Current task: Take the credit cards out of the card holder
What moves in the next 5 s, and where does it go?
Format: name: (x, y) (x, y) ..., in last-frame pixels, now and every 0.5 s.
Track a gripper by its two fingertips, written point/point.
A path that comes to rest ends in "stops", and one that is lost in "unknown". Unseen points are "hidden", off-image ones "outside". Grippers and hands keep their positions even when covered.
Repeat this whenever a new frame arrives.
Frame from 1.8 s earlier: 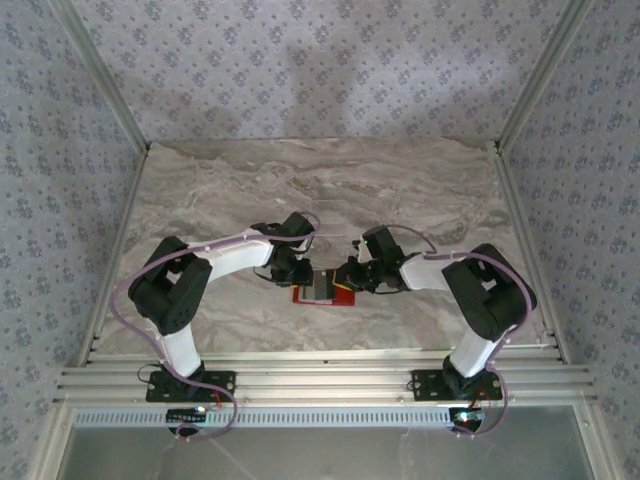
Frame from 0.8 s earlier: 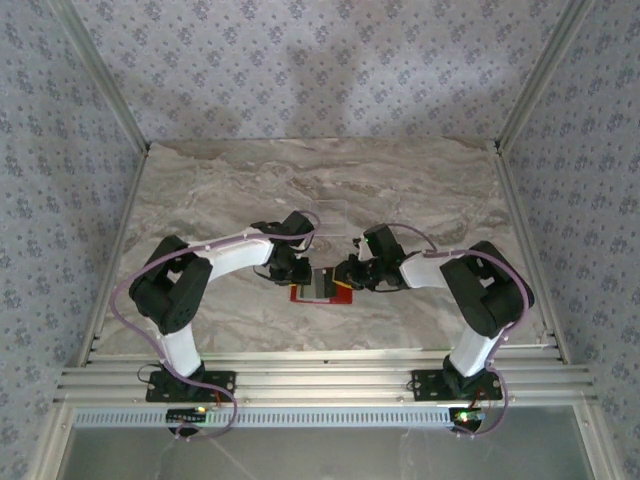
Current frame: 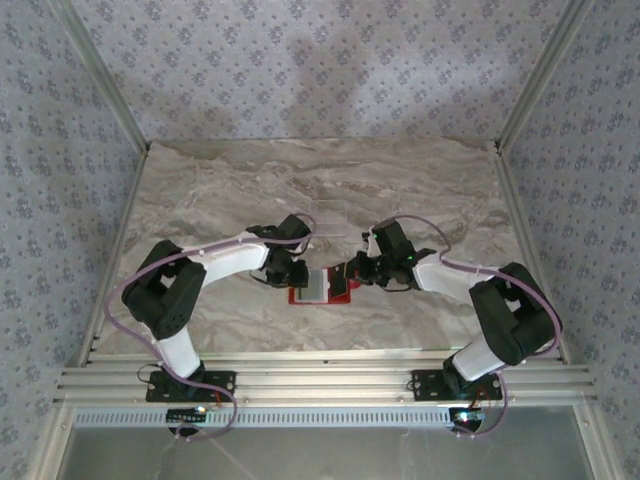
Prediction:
black credit card: (337, 280) (336, 283) (334, 287) (341, 265) (341, 233) (335, 215) (334, 218) (333, 228) stops
robot's left gripper: (293, 285)/(302, 285) (295, 288)/(303, 288) (295, 288)/(304, 288) (294, 288)/(303, 288) (292, 286)/(302, 286) (268, 273)/(277, 271) (259, 277)/(268, 274) stops
robot's right gripper: (346, 274)/(346, 274) (341, 278)/(343, 279) (338, 284)/(341, 285) (348, 268)/(349, 268) (341, 224)/(342, 223) (333, 210)/(333, 209) (332, 214)/(332, 214) (331, 228)/(331, 227) (330, 227)/(330, 222) (329, 232)/(328, 216) (330, 226)/(330, 209)

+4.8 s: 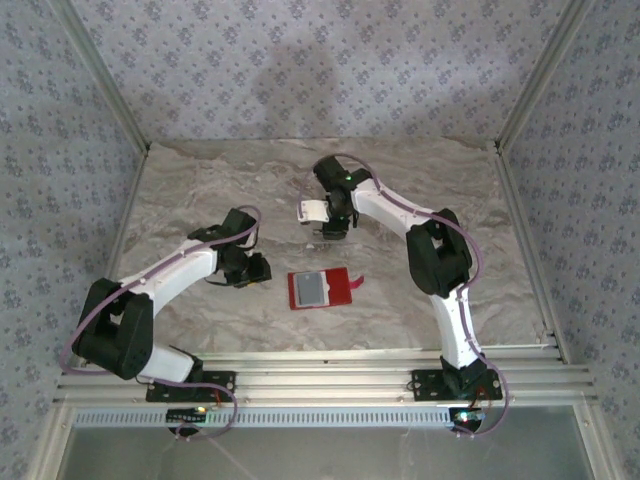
robot's left gripper: (257, 281)/(266, 278) (257, 281)/(266, 278) (267, 283)/(274, 281) (283, 285)/(289, 284) (288, 285)/(292, 285) (267, 280)/(272, 279) (264, 282)/(269, 281) (264, 283)/(269, 281) (264, 283)/(269, 281) (269, 279)/(274, 278) (291, 282)/(295, 282)
robot's right gripper: (329, 234)/(329, 217) (328, 215)/(328, 198) (326, 215)/(331, 198) (331, 237)/(345, 231) (328, 265)/(342, 264) (302, 283)/(314, 283) (293, 289)/(305, 289) (305, 290)/(318, 288) (320, 287)/(335, 284) (333, 284)/(347, 281) (343, 285)/(355, 284)

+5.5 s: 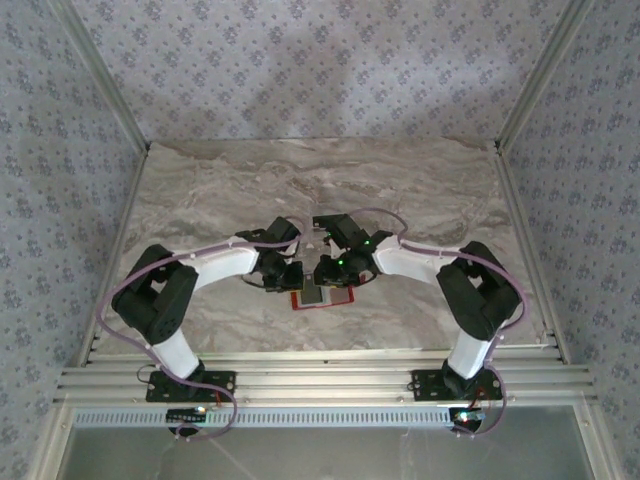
black credit card: (311, 289) (314, 289) (316, 288) (315, 287) (316, 287) (315, 287) (319, 285) (324, 284) (335, 266) (341, 240) (336, 222)
robot's left gripper: (297, 289)/(299, 288) (296, 288)/(299, 288) (296, 287)/(299, 287) (297, 281)/(300, 281) (300, 286)/(303, 286) (300, 286)/(303, 286) (299, 286)/(302, 286) (299, 286)/(302, 286) (299, 280)/(305, 280) (280, 279)/(286, 278) (268, 280)/(277, 278)
robot's right gripper: (317, 283)/(324, 284) (316, 287)/(321, 288) (320, 284)/(325, 285) (325, 277)/(331, 278) (323, 283)/(328, 284) (320, 284)/(324, 285) (319, 284)/(322, 285) (331, 280)/(332, 281) (344, 267)/(344, 267) (343, 237)/(343, 237) (333, 217)/(333, 217)

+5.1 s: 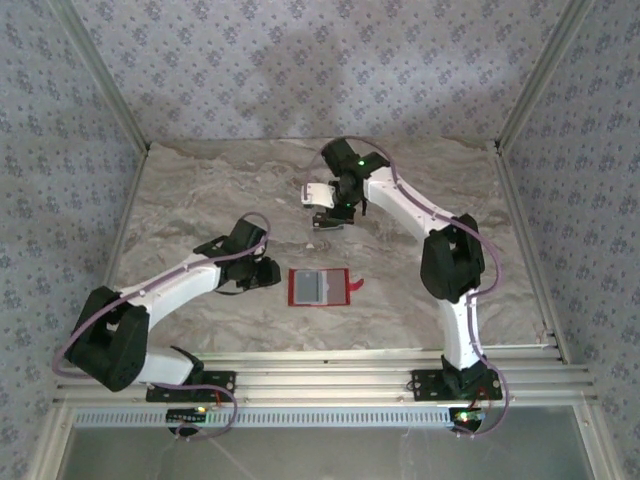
red card holder: (319, 287) (319, 287) (319, 287) (319, 287) (319, 287) (319, 287) (319, 287) (319, 287) (321, 287) (327, 288) (334, 289)
black credit card: (308, 287) (308, 287) (308, 287) (308, 287) (308, 287) (308, 287) (308, 287) (308, 287) (310, 287) (316, 289) (323, 290)
robot's left gripper: (267, 280)/(276, 277) (263, 280)/(272, 278) (261, 279)/(270, 276) (267, 280)/(275, 278) (280, 290)/(286, 289) (290, 292)/(295, 291) (279, 282)/(284, 281) (263, 280)/(269, 278) stops
robot's right gripper: (332, 215)/(332, 215) (330, 220)/(330, 219) (328, 222)/(328, 213) (327, 206)/(328, 196) (323, 222)/(329, 213) (331, 252)/(339, 246) (311, 270)/(321, 268) (292, 284)/(302, 285) (289, 287)/(300, 288) (298, 288)/(309, 288) (303, 290)/(315, 290)

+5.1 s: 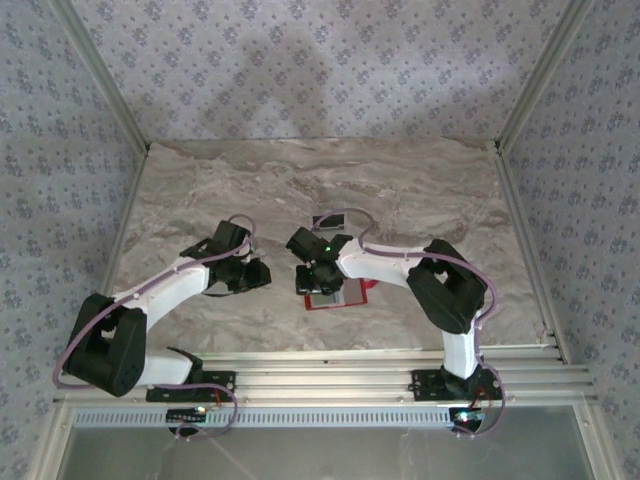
red card holder: (335, 289) (336, 288) (338, 288) (340, 287) (342, 287) (344, 286) (343, 286) (333, 286) (325, 287) (322, 286) (320, 285)
black credit card: (324, 290) (326, 289) (328, 289) (330, 288) (332, 288) (335, 289) (333, 289) (322, 287) (314, 285) stops
robot's left gripper: (263, 282)/(268, 280) (263, 282)/(268, 280) (263, 282)/(268, 280) (263, 282)/(269, 280) (266, 279)/(272, 277) (269, 280)/(275, 279) (276, 281)/(281, 279) (285, 280)/(290, 278) (288, 281)/(295, 280) (293, 279)/(300, 278) (295, 281)/(301, 280)
robot's right gripper: (304, 290)/(315, 290) (308, 291)/(320, 291) (314, 291)/(326, 290) (327, 291)/(339, 290) (341, 287)/(355, 285) (359, 278)/(374, 276) (368, 286)/(381, 286) (354, 292)/(366, 292) (344, 299)/(356, 300) (342, 291)/(353, 292) (337, 283)/(349, 284)

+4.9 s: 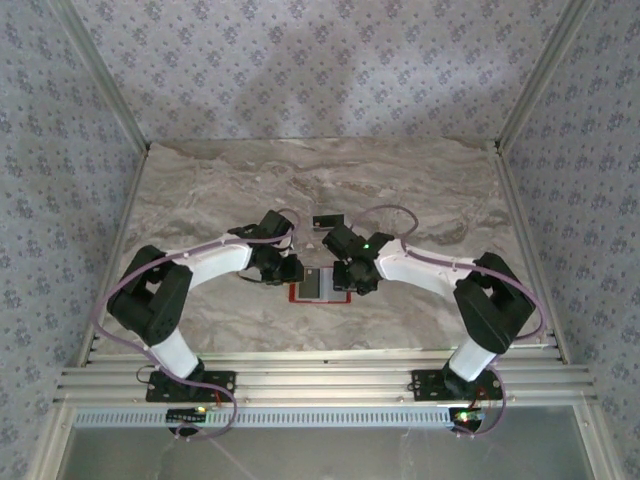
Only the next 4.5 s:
black credit card: (309, 284) (309, 284) (311, 284) (315, 284) (315, 284) (315, 284) (315, 284) (314, 284) (314, 283) (328, 280)
robot's right gripper: (342, 285)/(354, 286) (317, 277)/(325, 279) (312, 280)/(320, 281) (317, 279)/(324, 280) (322, 273)/(329, 274) (322, 275)/(328, 277) (322, 280)/(327, 281) (320, 280)/(323, 282) (321, 279)/(322, 279) (334, 275)/(335, 275)

